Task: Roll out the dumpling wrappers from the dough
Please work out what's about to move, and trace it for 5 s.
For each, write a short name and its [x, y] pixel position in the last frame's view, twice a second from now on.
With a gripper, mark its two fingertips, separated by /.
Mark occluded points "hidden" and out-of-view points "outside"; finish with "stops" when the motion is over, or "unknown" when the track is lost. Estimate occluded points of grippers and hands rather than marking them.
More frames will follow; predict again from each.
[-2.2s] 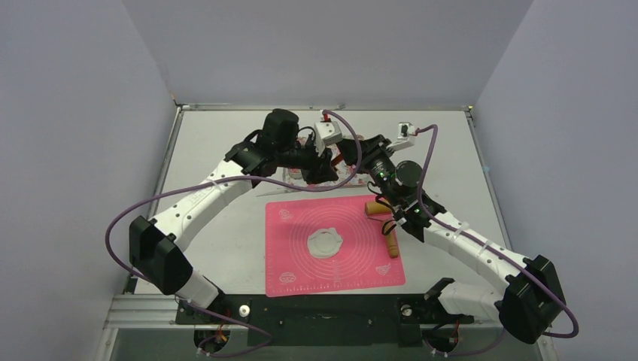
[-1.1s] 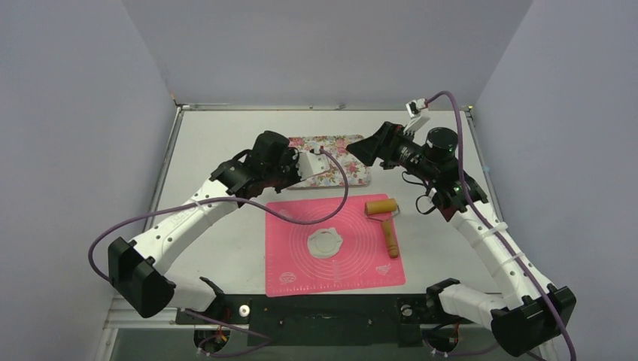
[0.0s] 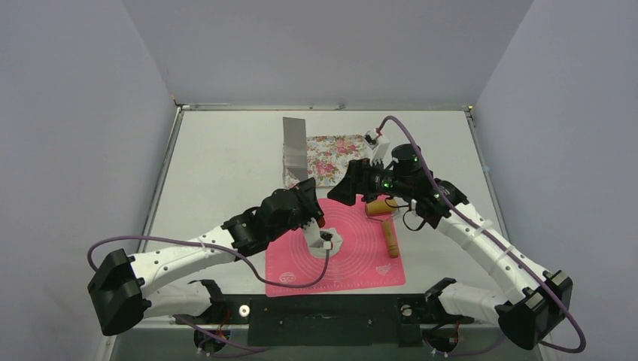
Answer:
metal spatula with wooden handle: [300, 165] [307, 164] [310, 166] [318, 158] [320, 151] [298, 149] [316, 155] [331, 166] [338, 171] stops
left gripper: [304, 183]/[314, 179] [310, 186]/[320, 182] [312, 189]/[322, 186] [319, 181]/[330, 177] [322, 173]/[333, 168] [305, 162]/[315, 158] [321, 168]/[328, 163] [335, 180]/[342, 176] [337, 191]/[345, 187] [337, 198]/[346, 194] [334, 193]/[343, 186]
right gripper: [327, 194]/[340, 202] [328, 205]/[341, 212] [328, 205]/[341, 211] [327, 203]/[338, 210] [327, 200]/[337, 208] [347, 192]/[358, 202] [384, 179]/[394, 194] [400, 185]/[408, 198] stops

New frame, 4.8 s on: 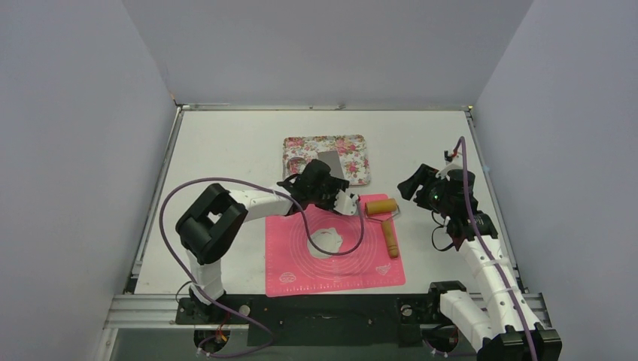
metal spatula with wooden handle: [335, 176] [336, 173] [336, 173] [336, 173] [336, 173] [336, 173] [336, 173] [344, 157] [350, 166] [357, 204] [365, 245]
left gripper: [336, 201]/[345, 197] [331, 179]/[341, 168] [293, 158]/[309, 144] [240, 171]/[254, 146] [218, 195]/[226, 162] [218, 204]/[224, 171] [218, 203]/[224, 170] [218, 203]/[223, 170] [218, 203]/[223, 170] [220, 204]/[226, 170] [223, 204]/[229, 171]
right gripper: [398, 186]/[407, 198] [391, 186]/[401, 198] [370, 186]/[380, 199] [339, 197]/[352, 222] [325, 194]/[341, 213] [325, 200]/[344, 197] [337, 198]/[350, 195] [347, 188]/[358, 184] [353, 197]/[364, 193] [366, 234]/[376, 228] [380, 272]/[390, 266]

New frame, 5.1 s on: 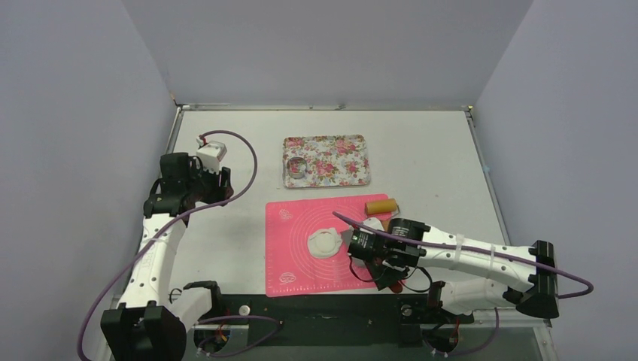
right gripper: [384, 283]/[394, 276] [385, 296]/[396, 289] [382, 297]/[394, 290] [380, 289]/[392, 282] [379, 281]/[390, 274] [381, 280]/[392, 273] [387, 283]/[398, 276] [386, 289]/[397, 282] [383, 290]/[394, 283] [382, 290]/[393, 283] [386, 285]/[397, 278]

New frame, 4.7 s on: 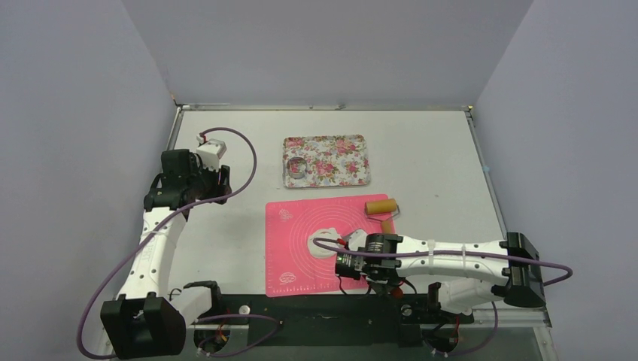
metal spatula with wooden handle: [371, 260] [373, 246] [369, 238] [360, 245] [355, 252] [355, 255] [360, 261] [363, 270] [355, 271] [345, 273] [338, 263]
flattened white dough: [324, 242] [324, 242] [324, 242] [324, 242] [320, 249] [317, 255] [317, 255] [317, 255] [316, 254] [315, 254] [316, 247]
pink silicone mat: [332, 245] [332, 245] [332, 245] [332, 245] [327, 251] stops
left gripper: [222, 202]/[229, 169] [222, 202]/[228, 169] [222, 202]/[228, 169] [221, 202]/[228, 169] [221, 202]/[228, 169] [229, 208]/[237, 174] [262, 256]/[282, 238] [266, 243]/[286, 229] [266, 240]/[287, 226] [263, 239]/[285, 223] [260, 238]/[282, 222]
right gripper: [384, 290]/[395, 283] [388, 280]/[399, 274] [383, 274]/[394, 268] [373, 281]/[384, 275] [371, 286]/[382, 280] [373, 288]/[384, 281] [378, 294]/[389, 287] [381, 304]/[392, 296] [373, 306]/[384, 298] [362, 306]/[373, 299] [357, 296]/[368, 289]

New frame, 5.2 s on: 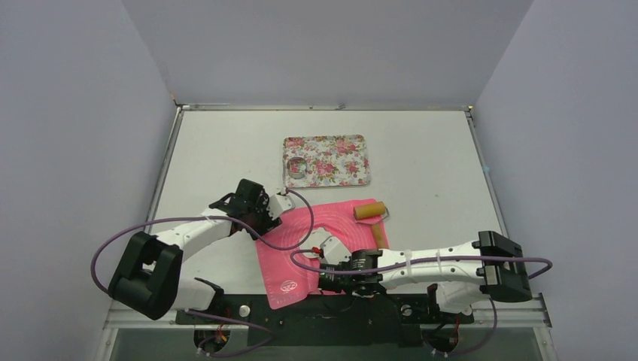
metal spatula with wooden handle: [336, 256] [332, 249] [332, 247] [337, 240] [329, 242] [327, 243] [330, 241] [333, 238] [336, 227] [319, 245] [326, 242]
flattened white dough: [316, 242] [313, 236] [310, 232] [316, 223] [311, 228] [311, 231] [317, 230] [322, 229] [325, 218] [306, 238] [313, 234]
left gripper: [259, 237]/[281, 221] [252, 236]/[275, 219] [249, 228]/[272, 209] [245, 214]/[264, 189] [243, 212]/[260, 184] [243, 215]/[260, 186] [243, 216]/[259, 188] [243, 217]/[259, 189] [243, 218]/[259, 189] [243, 227]/[261, 198] [243, 227]/[261, 198]
right gripper: [356, 288]/[367, 281] [354, 284]/[365, 277] [356, 283]/[367, 276] [360, 278]/[370, 271] [348, 279]/[359, 272] [345, 275]/[356, 268] [346, 269]/[357, 263] [346, 263]/[357, 258] [350, 256]/[361, 251] [338, 269]/[349, 264] [343, 265]/[354, 260]

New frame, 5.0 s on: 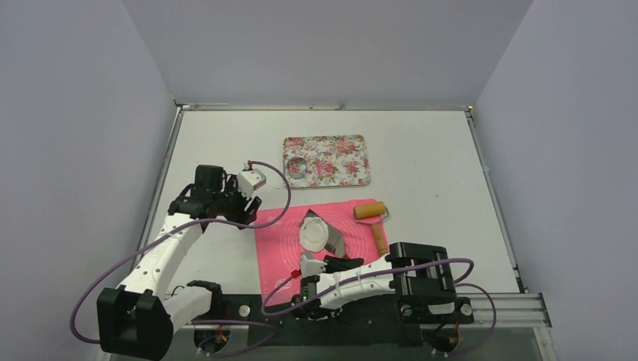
metal spatula with wooden handle: [327, 241] [334, 227] [318, 238] [317, 246] [321, 237] [307, 238] [306, 246] [305, 248] [305, 238] stops
flattened white dough: [314, 233] [322, 219] [304, 230] [302, 240] [304, 229] [286, 230] [287, 241] [286, 243] [287, 233] [285, 230] [283, 235]
right gripper: [344, 264]/[355, 259] [349, 256]/[360, 251] [338, 265]/[349, 260] [337, 270]/[348, 264] [340, 263]/[351, 256] [332, 264]/[343, 254] [330, 267]/[341, 257] [329, 267]/[340, 257] [328, 257]/[339, 246] [326, 254]/[337, 242] [325, 258]/[336, 247]

